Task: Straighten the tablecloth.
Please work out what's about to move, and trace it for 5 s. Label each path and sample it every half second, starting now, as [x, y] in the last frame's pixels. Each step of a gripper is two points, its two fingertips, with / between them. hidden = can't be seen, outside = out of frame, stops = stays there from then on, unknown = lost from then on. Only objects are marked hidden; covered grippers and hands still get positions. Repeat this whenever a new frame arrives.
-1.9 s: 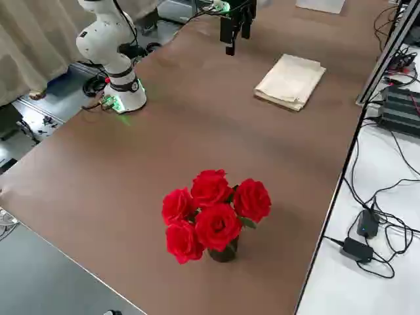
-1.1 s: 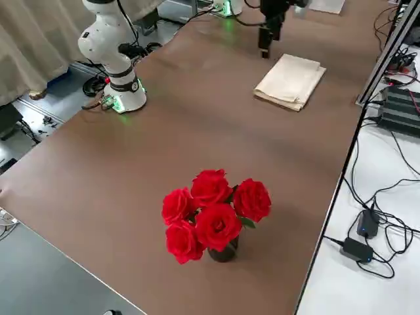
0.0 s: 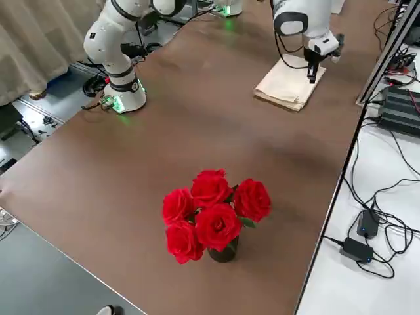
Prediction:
robot's left gripper: outside [344, 29]/[346, 25] [331, 51]/[333, 47] [324, 59]/[326, 55] [320, 62]/[322, 59] [316, 64]/[318, 62] [317, 64]/[317, 64] [318, 63]/[318, 63] [305, 57]/[305, 57] [291, 48]/[292, 48] [277, 45]/[278, 45]
robot's right gripper: [313, 82]/[313, 82] [305, 96]/[305, 95] [303, 98]/[303, 98] [301, 101]/[302, 101] stops

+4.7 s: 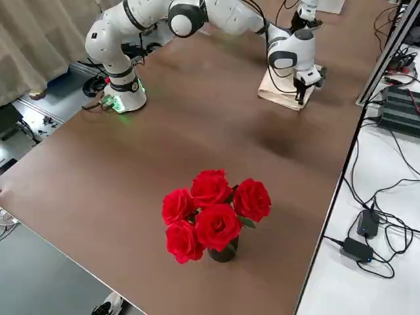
cream tablecloth: [288, 77] [286, 76] [282, 75] [276, 77] [270, 78] [267, 79] stops
robot's left gripper: [286, 47]/[287, 47] [272, 44]/[272, 44] [263, 41]/[264, 41] [255, 38]/[255, 38] [248, 37]/[249, 37] [243, 35]/[251, 35] [255, 28]/[267, 27] [298, 6]/[306, 3] outside outside outside
robot's right gripper: [301, 103]/[301, 103] [301, 103]/[301, 103] [301, 103]/[301, 103] [301, 103]/[301, 103] [301, 103]/[301, 103] [301, 103]/[301, 103] [302, 104]/[302, 102] [304, 101]/[307, 95] [295, 101]/[298, 88] [275, 100]/[280, 85] [267, 100]/[272, 86]

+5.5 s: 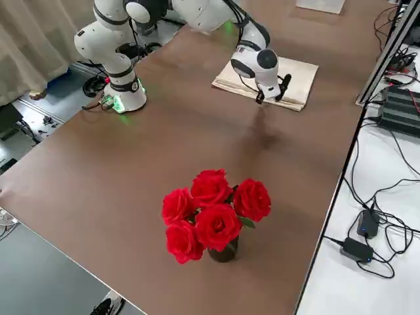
cream tablecloth: [267, 79] [267, 79] [267, 79] [267, 79] [268, 79] [265, 86] [259, 98] [251, 112] [240, 128] [232, 138] [228, 142]
robot's right gripper: [261, 101]/[267, 87] [258, 102]/[265, 89] [259, 101]/[266, 87] [260, 96]/[268, 83] [262, 94]/[265, 88] [262, 92]/[262, 91] [257, 96]/[257, 95] [241, 123]/[242, 122] [224, 139]/[224, 138] [217, 147]/[217, 146] [217, 159]/[218, 143]

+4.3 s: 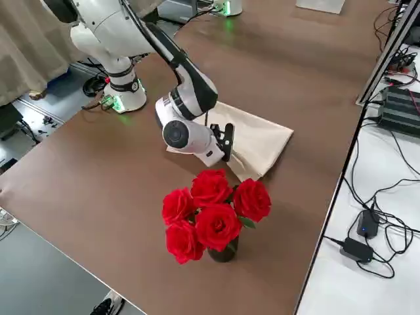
cream tablecloth: [233, 137] [229, 140] [226, 144] stops
robot's right gripper: [220, 144]/[220, 143] [217, 153]/[218, 146] [216, 163]/[217, 140] [210, 169]/[212, 147] [206, 171]/[209, 152] [204, 172]/[208, 155] [203, 171]/[207, 156] [205, 169]/[208, 156] [204, 169]/[208, 156] [204, 169]/[207, 158] [204, 169]/[207, 160]

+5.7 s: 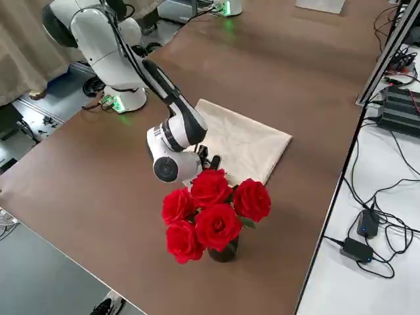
cream tablecloth: [224, 145] [225, 144] [225, 144] [231, 137] [238, 129] [244, 118] [251, 108] stops
robot's right gripper: [205, 162]/[206, 159] [211, 146]/[211, 146] [229, 126]/[229, 126] [245, 101]/[245, 101] [263, 75]/[263, 74] [275, 41]/[275, 39] [277, 48]/[280, 35] [285, 48]/[289, 31] [281, 68]/[288, 51] [260, 75]/[269, 60] [229, 76]/[243, 61]

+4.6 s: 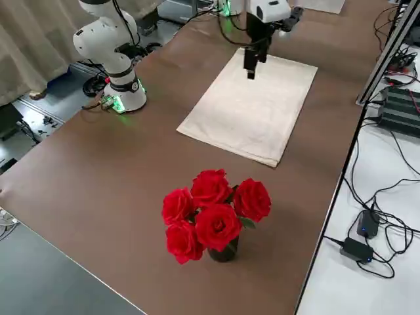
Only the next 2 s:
robot's right gripper: [251, 78]/[262, 62] [224, 73]/[239, 57] [220, 62]/[236, 47] stops

